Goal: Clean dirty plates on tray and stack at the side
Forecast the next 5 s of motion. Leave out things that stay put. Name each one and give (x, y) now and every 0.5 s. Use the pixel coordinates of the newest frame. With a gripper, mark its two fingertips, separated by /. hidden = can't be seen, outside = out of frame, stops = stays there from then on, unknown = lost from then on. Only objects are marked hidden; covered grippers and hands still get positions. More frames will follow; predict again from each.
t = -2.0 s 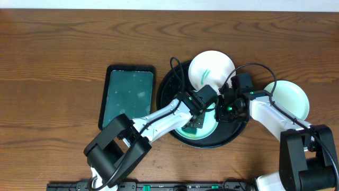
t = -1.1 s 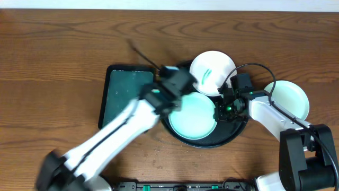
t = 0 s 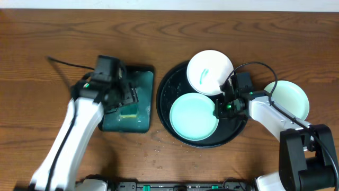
mint green plate: (194, 117) (193, 114) (156, 85) (128, 70) (123, 64) (122, 59) (122, 58) (124, 58) (127, 56) (137, 58) (151, 62)
robot's left gripper: (115, 99)/(134, 95) (103, 97)/(126, 92) stops
robot's right gripper: (215, 113)/(217, 113) (216, 110)/(216, 110) (192, 65)/(192, 65) (152, 60)/(152, 60) (151, 51)/(151, 51) (148, 50)/(148, 50) (148, 51)/(148, 51) (149, 51)/(149, 51) (154, 50)/(154, 50) (154, 50)/(154, 50) (160, 56)/(160, 56)

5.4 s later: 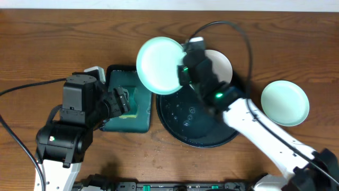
mint green plate: (162, 66) (243, 78) (278, 87) (281, 93) (284, 100) (286, 102) stops
white plate: (209, 72) (209, 72) (209, 72) (209, 72) (209, 72) (209, 72) (204, 81) (198, 101) (197, 106) stops
robot's left gripper: (104, 97)/(126, 92) (104, 97)/(126, 92) (104, 97)/(126, 92) (104, 97)/(126, 92) (104, 97)/(126, 92) (104, 97)/(126, 92) (104, 97)/(126, 92) (104, 97)/(126, 92) (104, 97)/(127, 92) (120, 103)/(132, 100) (128, 104)/(129, 104)
robot's right gripper: (190, 61)/(190, 61) (276, 85)/(276, 85) (305, 120)/(305, 120) (279, 84)/(287, 91) (225, 70)/(242, 70) (225, 78)/(231, 79) (226, 83)/(226, 83) (222, 104)/(222, 104) (218, 112)/(225, 115) (219, 97)/(227, 97) (221, 101)/(229, 101)

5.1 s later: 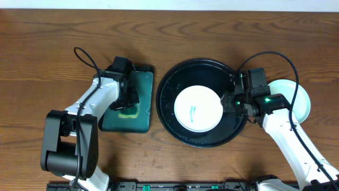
green and yellow sponge: (128, 105) (128, 106) (127, 108) (130, 98) (156, 90) (179, 105) (183, 109) (192, 112) (192, 115) (189, 114) (194, 110)
robot's left gripper: (128, 104)/(129, 104) (119, 102)/(134, 99) (126, 105)/(128, 105) (122, 92)/(123, 92) (148, 89)/(150, 89) (192, 103)/(193, 103) (175, 105)/(176, 105) (196, 106)/(197, 106) (196, 120)/(198, 120) (169, 106)/(170, 106) (185, 100)/(186, 100)
robot's right gripper: (222, 101)/(230, 101) (224, 100)/(234, 101) (222, 100)/(234, 101) (216, 104)/(222, 104) (218, 106)/(218, 106) (218, 107)/(218, 107) (217, 108)/(217, 108) (217, 109)/(217, 109) (216, 109)/(216, 109) (215, 110)/(215, 110) (213, 110)/(213, 110)

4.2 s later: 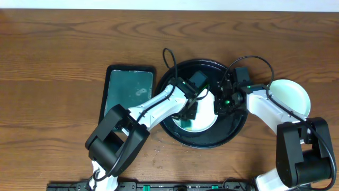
white plate: (194, 109) (193, 108) (192, 108) (192, 108) (192, 108) (191, 108) (191, 107) (192, 105) (187, 98) (157, 74) (128, 74)
green and yellow sponge: (186, 116) (191, 112) (196, 109) (201, 112) (189, 113) (168, 105) (151, 103) (135, 104) (121, 105) stops
robot's left gripper: (181, 115)/(182, 116) (168, 103)/(169, 104) (199, 101)/(200, 101) (208, 115)/(209, 115) (183, 116)/(184, 116) (168, 105)/(169, 105) (128, 82)/(129, 82) (113, 101)/(129, 97) (100, 92)/(122, 85) (97, 91)/(120, 84) (97, 91)/(120, 84)
robot's right gripper: (216, 109)/(216, 109) (213, 110)/(213, 110) (214, 110)/(214, 110) (214, 110)/(214, 110) (214, 110)/(214, 110) (214, 109)/(214, 109) (214, 109)/(214, 109) (214, 109)/(214, 109) (213, 91)/(213, 91) (173, 69)/(173, 69) (149, 64)/(149, 64)

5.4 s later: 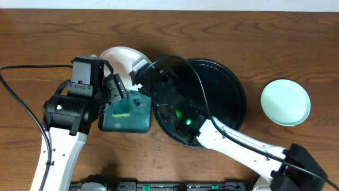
white plate: (125, 69) (125, 61) (126, 58) (128, 57) (129, 57) (129, 57) (129, 56) (130, 55) (139, 58) (182, 66) (242, 83)
robot's right gripper: (148, 58)/(148, 58) (151, 51)/(151, 51) (151, 51)/(151, 51) (153, 50)/(153, 50) (153, 50)/(153, 50) (153, 50)/(153, 50) (154, 50)/(154, 50) (156, 49)/(156, 49) (155, 51)/(155, 51) (201, 63)/(201, 63) (284, 93)/(284, 93)

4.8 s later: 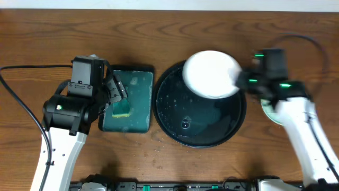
white plate: (212, 74) (287, 95) (286, 102) stops
robot's left gripper: (97, 92)/(120, 84) (97, 91)/(120, 84) (97, 91)/(120, 84) (97, 91)/(120, 84) (97, 91)/(120, 84) (97, 91)/(120, 84) (97, 91)/(120, 84) (97, 91)/(120, 84) (97, 91)/(120, 84) (81, 84)/(107, 81) (83, 104)/(107, 101)
robot's right gripper: (245, 80)/(245, 80) (307, 114)/(307, 114) (282, 91)/(288, 99) (208, 108)/(225, 99) (227, 96)/(255, 88) (259, 113)/(292, 115) (249, 109)/(279, 111) stops

